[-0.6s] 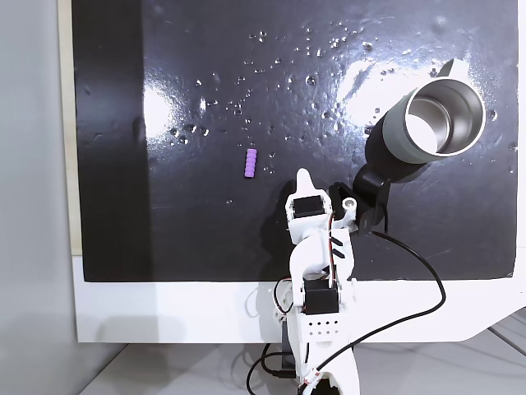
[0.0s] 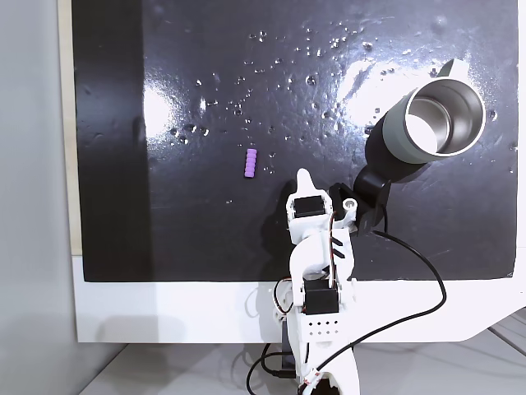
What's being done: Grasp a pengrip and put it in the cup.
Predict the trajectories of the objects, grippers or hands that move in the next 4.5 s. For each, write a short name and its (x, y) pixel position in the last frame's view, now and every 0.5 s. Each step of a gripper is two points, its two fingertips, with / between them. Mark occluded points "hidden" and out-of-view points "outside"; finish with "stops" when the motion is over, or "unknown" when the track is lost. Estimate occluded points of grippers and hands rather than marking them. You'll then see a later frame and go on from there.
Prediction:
gripper: (310, 172)/(310, 172) (292, 172)/(292, 172) (273, 167)/(272, 166) (262, 169)/(241, 159) (262, 176)/(239, 168) (259, 166)/(257, 166) (269, 155)/(268, 155) (365, 137)/(364, 136) (433, 119)/(432, 118) (452, 112)/(448, 108)

